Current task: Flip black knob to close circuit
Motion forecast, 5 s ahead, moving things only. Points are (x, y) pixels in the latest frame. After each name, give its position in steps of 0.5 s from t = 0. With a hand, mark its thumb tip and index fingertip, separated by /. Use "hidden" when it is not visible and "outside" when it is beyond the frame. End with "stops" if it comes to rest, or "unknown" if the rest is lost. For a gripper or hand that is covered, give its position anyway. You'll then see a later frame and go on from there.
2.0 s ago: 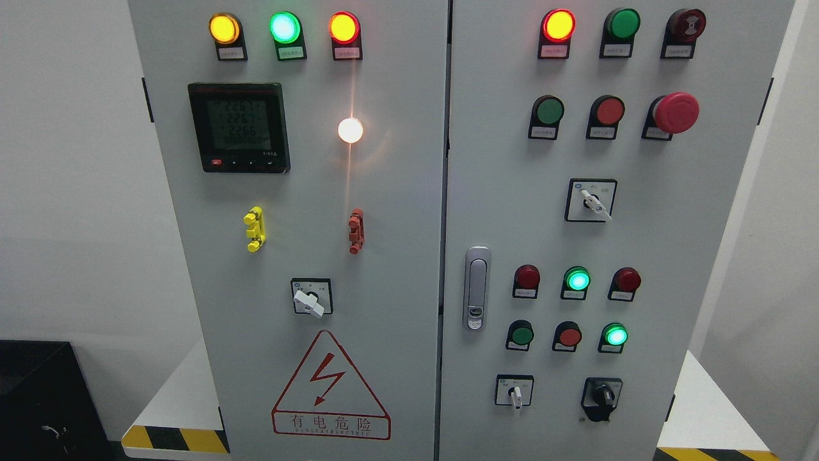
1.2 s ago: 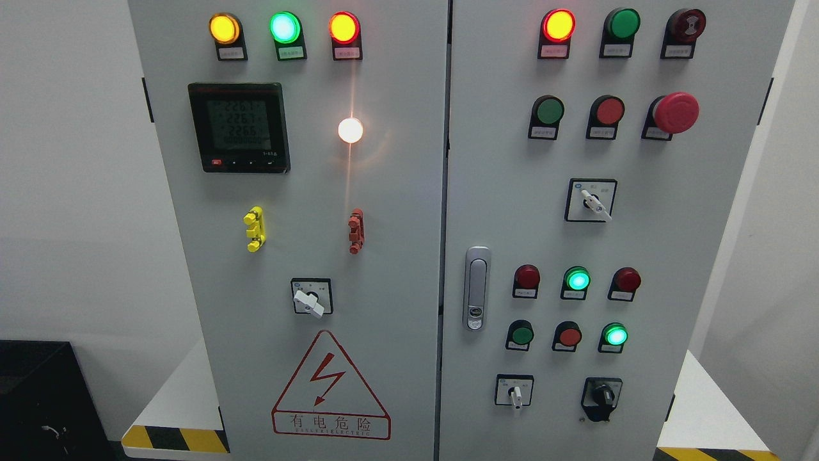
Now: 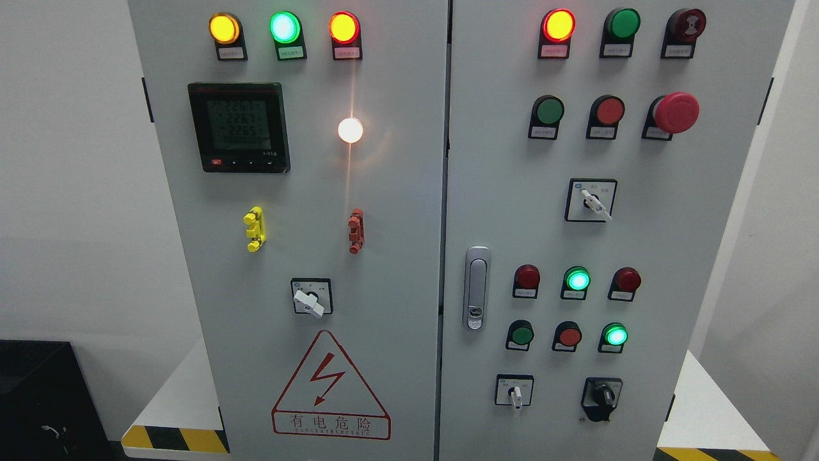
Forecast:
robot hand: outside outside outside outside outside outside outside outside (558, 451)/(605, 456) (567, 439)/(613, 449) (575, 426)/(622, 439)

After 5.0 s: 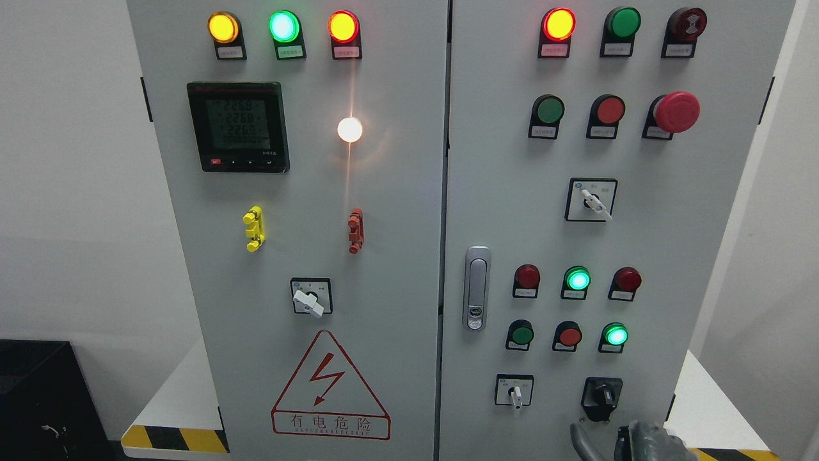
robot hand: (575, 426)/(622, 439) (580, 419)/(627, 432) (585, 415)/(632, 428) (588, 415)/(636, 426) (590, 414)/(640, 424) (592, 413)/(642, 424) (591, 412)/(642, 422) (592, 411)/(642, 422) (595, 412)/(647, 423) (601, 414)/(653, 425) (605, 415)/(657, 424)

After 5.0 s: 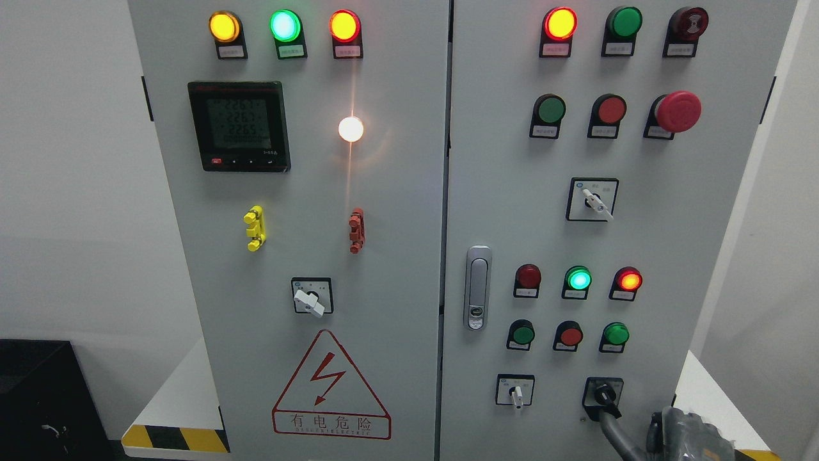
robot hand: (605, 415)/(657, 424) (607, 415)/(658, 423) (607, 415)/(657, 422) (607, 415)/(657, 422) (602, 415)/(651, 423) (594, 416)/(643, 425) (587, 420)/(634, 429) (589, 433)/(623, 445) (607, 444)/(626, 456) outside (631, 447)/(665, 460)

